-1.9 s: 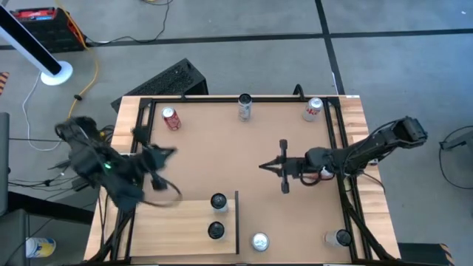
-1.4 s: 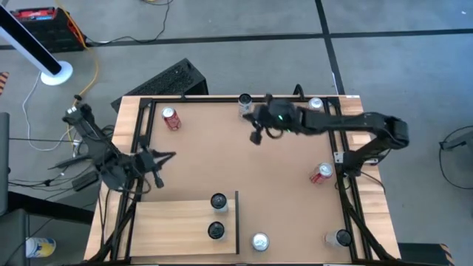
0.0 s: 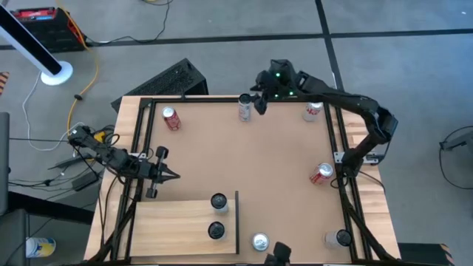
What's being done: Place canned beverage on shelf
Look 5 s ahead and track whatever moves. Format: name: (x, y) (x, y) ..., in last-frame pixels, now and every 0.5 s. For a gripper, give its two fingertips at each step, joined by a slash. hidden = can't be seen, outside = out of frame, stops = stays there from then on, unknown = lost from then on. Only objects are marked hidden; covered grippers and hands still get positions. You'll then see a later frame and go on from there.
robot's right gripper: (246, 97)/(251, 89) (241, 97)/(245, 90) (239, 95)/(245, 86) (240, 99)/(248, 88) (240, 106)/(247, 94) (239, 104)/(246, 93) (239, 103)/(246, 91) (245, 105)/(251, 92) stops

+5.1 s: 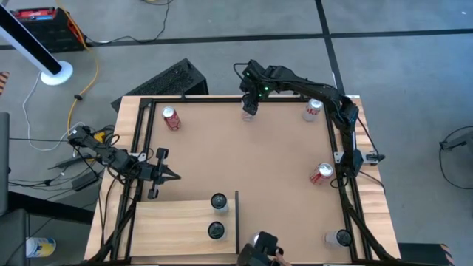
silver can with black top: (248, 109) (232, 119) (207, 164) (192, 195) (190, 204) (194, 208) (199, 205) (202, 206) stops
robot's left gripper: (181, 179)/(181, 179) (181, 179)/(181, 179) (182, 175)/(182, 175) (182, 169)/(182, 169) (182, 169)/(182, 169) (182, 169)/(182, 169) (182, 169)/(182, 169) (182, 169)/(182, 169) (182, 173)/(182, 173) (170, 172)/(170, 172) (187, 184)/(187, 184)
robot's right gripper: (245, 106)/(250, 97) (233, 110)/(237, 98) (211, 169)/(212, 153) (195, 201)/(194, 185) (196, 207)/(195, 191) (198, 211)/(197, 196) (198, 212)/(197, 194) (192, 212)/(191, 194) (204, 213)/(201, 195) (244, 212)/(240, 199) (269, 172)/(269, 166)

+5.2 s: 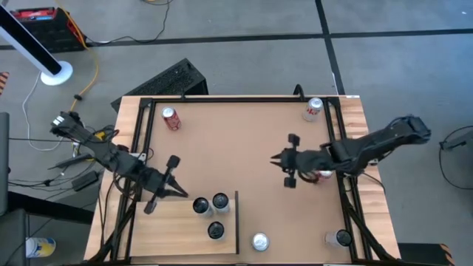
robot's left gripper: (190, 195)/(189, 196) (209, 186)/(204, 202) (211, 194)/(203, 216) (209, 195)/(201, 216) (208, 195)/(201, 215) (211, 198)/(204, 218) (210, 199)/(204, 216) (208, 200)/(203, 214) (202, 198)/(197, 212) stops

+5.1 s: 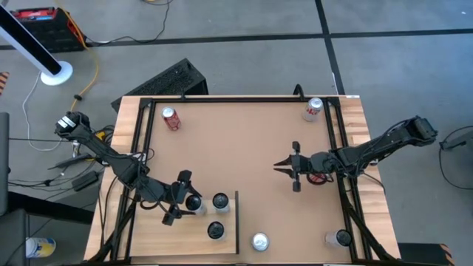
robot's left gripper: (202, 197)/(197, 213) (203, 194)/(197, 213) (198, 190)/(191, 209) (195, 177)/(190, 197) (193, 165)/(186, 184) (190, 161)/(182, 181) (189, 163)/(181, 182) (188, 165)/(180, 184) stops
robot's right gripper: (274, 169)/(274, 165) (274, 169)/(274, 165) (274, 169)/(274, 165) (277, 178)/(277, 175) (300, 201)/(300, 199) (319, 214)/(319, 214) (334, 210)/(335, 210) (345, 226)/(355, 220) (339, 241)/(359, 230) (337, 244)/(357, 233) (333, 246)/(352, 234)

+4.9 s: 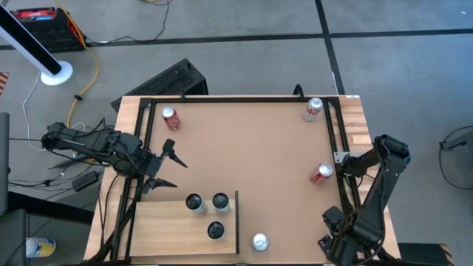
silver can with black top: hidden hidden hidden hidden hidden (268, 150) (264, 147) (264, 149) (263, 150) (261, 150) (258, 150)
robot's right gripper: (334, 244)/(353, 233) (336, 248)/(351, 235) (330, 241)/(340, 229) (315, 217)/(323, 205) (288, 176)/(294, 164) (275, 153)/(281, 142) (273, 150)/(279, 139) (268, 150)/(275, 138) (262, 148)/(268, 136) (255, 150)/(262, 137) (253, 152)/(259, 139)

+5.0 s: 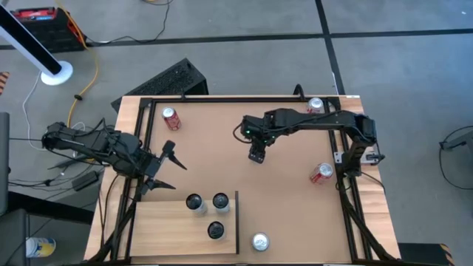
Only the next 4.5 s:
silver can with black top: (258, 150) (258, 150) (258, 150) (258, 150) (258, 150) (258, 150) (258, 150) (258, 150) (258, 150) (239, 140)
robot's left gripper: (187, 170)/(177, 188) (187, 169)/(177, 187) (202, 155)/(196, 175) (235, 132)/(233, 151) (259, 132)/(260, 149) (267, 130)/(268, 146) (265, 129)/(267, 148) (262, 136)/(264, 154) (263, 140)/(264, 153) (245, 130)/(244, 143)
robot's right gripper: (253, 152)/(259, 139) (256, 151)/(262, 136) (264, 143)/(271, 126) (277, 159)/(281, 143) (280, 173)/(282, 156) (284, 179)/(285, 161) (284, 179)/(285, 161) (284, 177)/(285, 160) (282, 172)/(285, 156) (279, 166)/(285, 153)

